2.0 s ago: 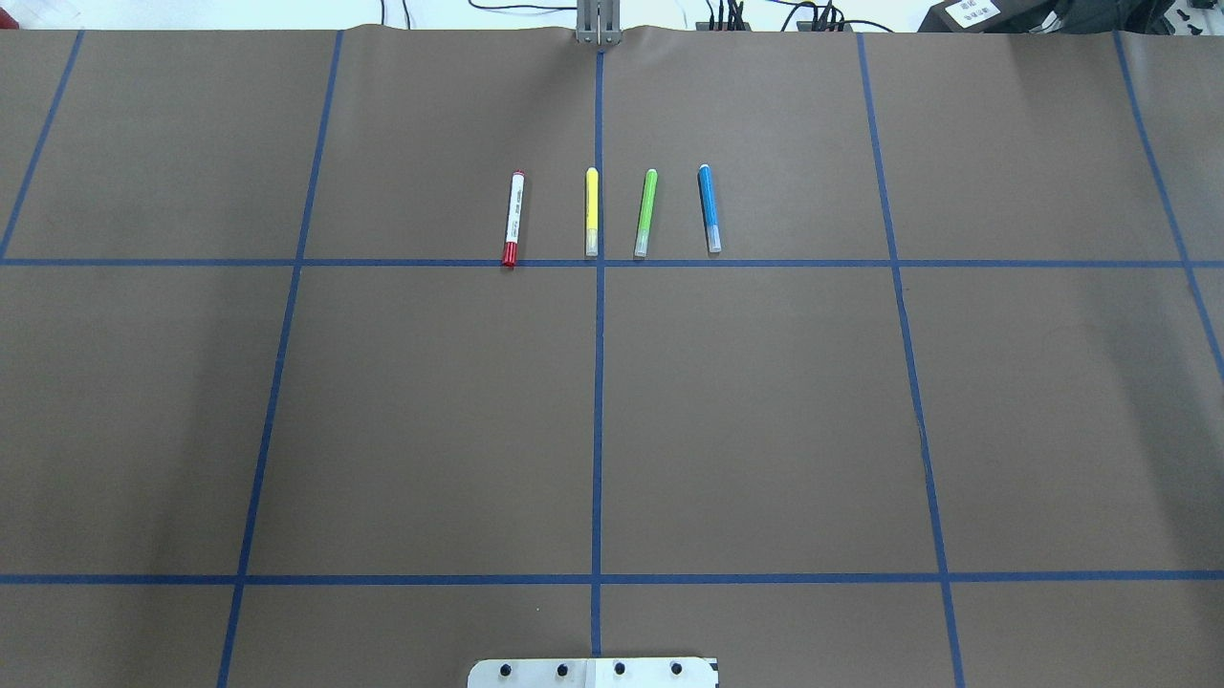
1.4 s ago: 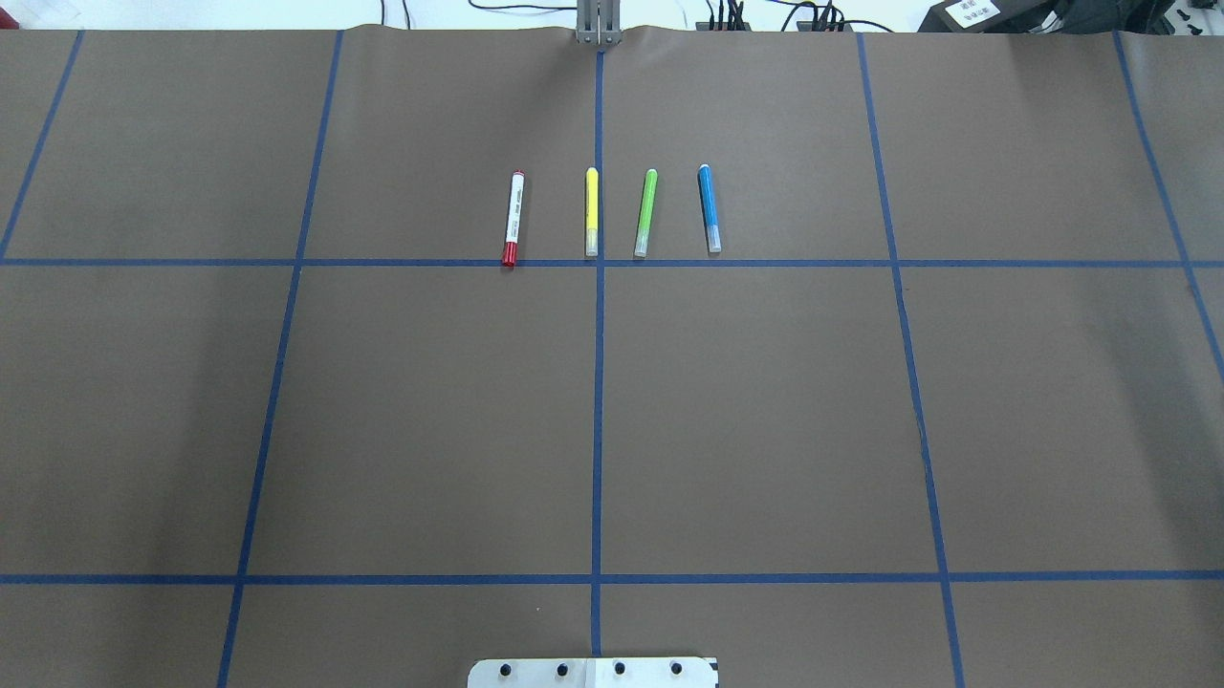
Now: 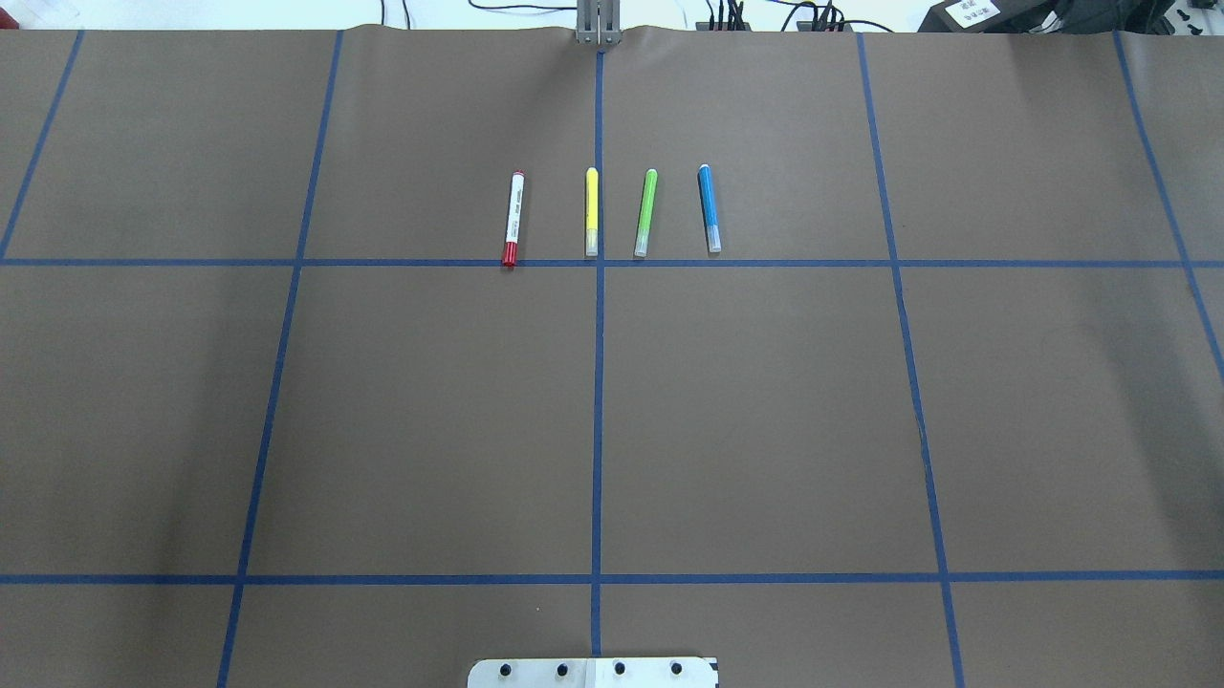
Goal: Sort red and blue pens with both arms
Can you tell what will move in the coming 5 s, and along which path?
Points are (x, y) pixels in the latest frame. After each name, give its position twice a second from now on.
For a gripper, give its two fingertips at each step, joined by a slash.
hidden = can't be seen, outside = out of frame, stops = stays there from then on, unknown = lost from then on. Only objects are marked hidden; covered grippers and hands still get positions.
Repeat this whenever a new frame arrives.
robot's left gripper: outside outside outside outside/(42, 94) (150, 67)/(217, 72) (328, 111)/(397, 113) (429, 149)/(495, 153) (475, 193)/(536, 196) (486, 216)/(541, 221) (492, 234)/(536, 238) (502, 239)/(527, 241)
robot's right gripper: outside outside (1206, 257)/outside (1138, 222)/(1211, 220) (1046, 183)/(1116, 174) (959, 181)/(1031, 183) (921, 178)/(992, 181) (887, 179)/(957, 181) (879, 180)/(949, 182) stops

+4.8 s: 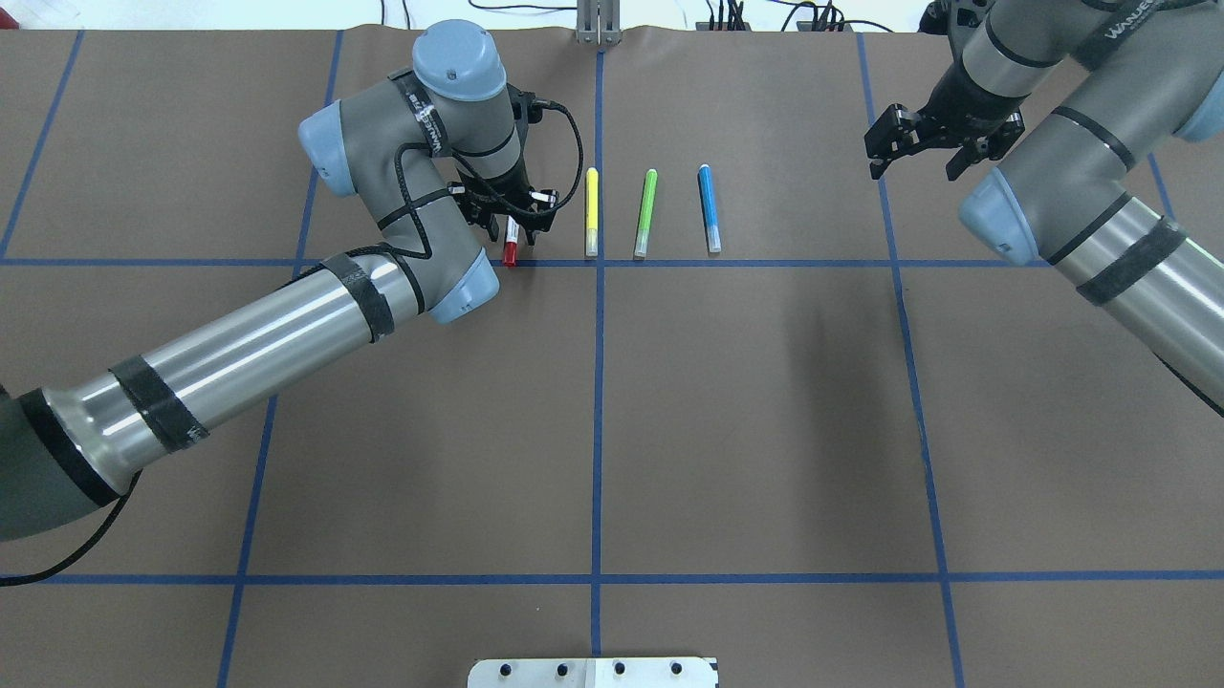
white marker with red cap: (513, 220) (513, 216) (500, 193) (465, 145) (431, 124) (407, 112) (401, 115) stops
robot's left gripper: (496, 236)/(533, 240) (504, 239)/(524, 241) (507, 218)/(518, 219) (461, 161)/(473, 160) (423, 134)/(434, 133) (408, 131)/(419, 130) stops
robot's right gripper: (873, 178)/(943, 180) (874, 179)/(943, 180) (873, 178)/(942, 179) (836, 179)/(905, 180) (737, 191)/(805, 192) (700, 206)/(764, 205) (680, 212)/(739, 211) (683, 219)/(737, 217) stops

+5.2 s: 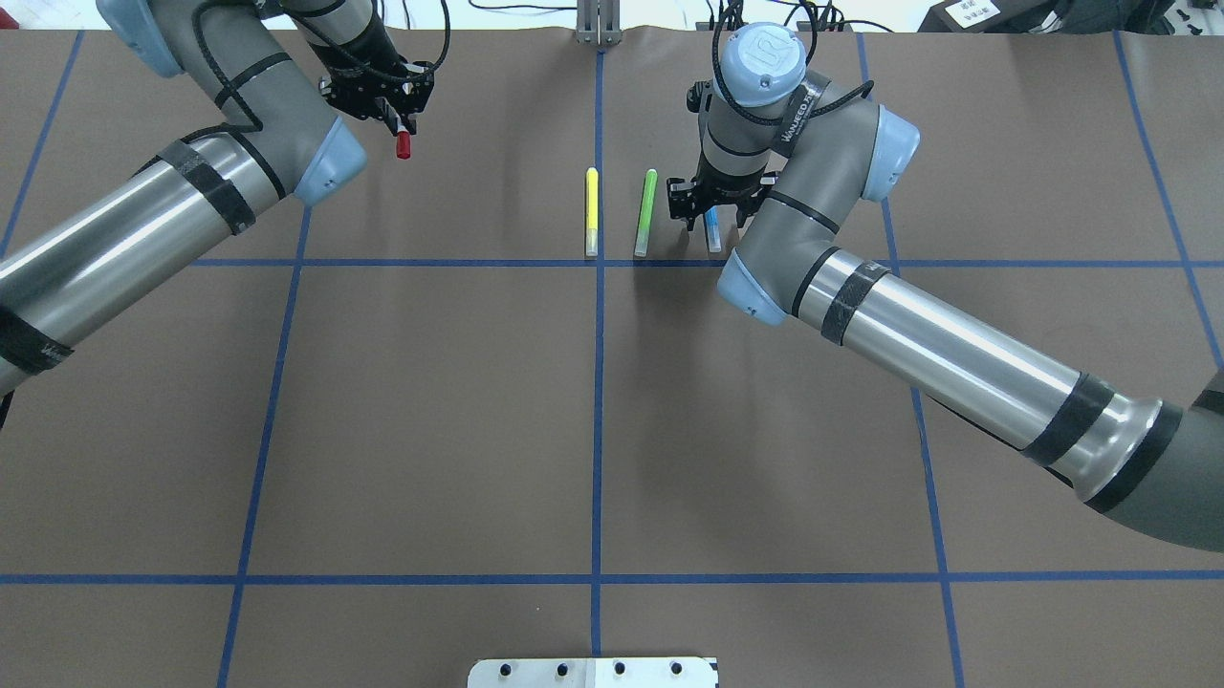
white marker with red cap: (398, 117) (396, 116) (395, 115) (394, 115) (393, 112) (366, 105) (324, 96) (257, 81) (69, 45) hidden hidden
blue pen: (710, 208) (710, 208) (710, 208) (710, 208) (711, 208) (748, 191) (805, 164) (884, 144) (1065, 156) (1220, 229) hidden
robot's left gripper: (401, 133)/(413, 132) (400, 135)/(412, 133) (397, 133)/(409, 132) (397, 133)/(408, 131) (395, 132)/(407, 130) (391, 126)/(403, 125) (369, 118)/(380, 116) (260, 106)/(272, 105) (77, 62)/(90, 64) outside outside
robot's right gripper: (689, 227)/(737, 224) (696, 229)/(729, 227) (699, 230)/(729, 228) (698, 232)/(728, 230) (702, 234)/(722, 233) (704, 228)/(716, 227) (733, 185)/(746, 185) (881, 166)/(895, 163) (1071, 182)/(1085, 174) outside outside

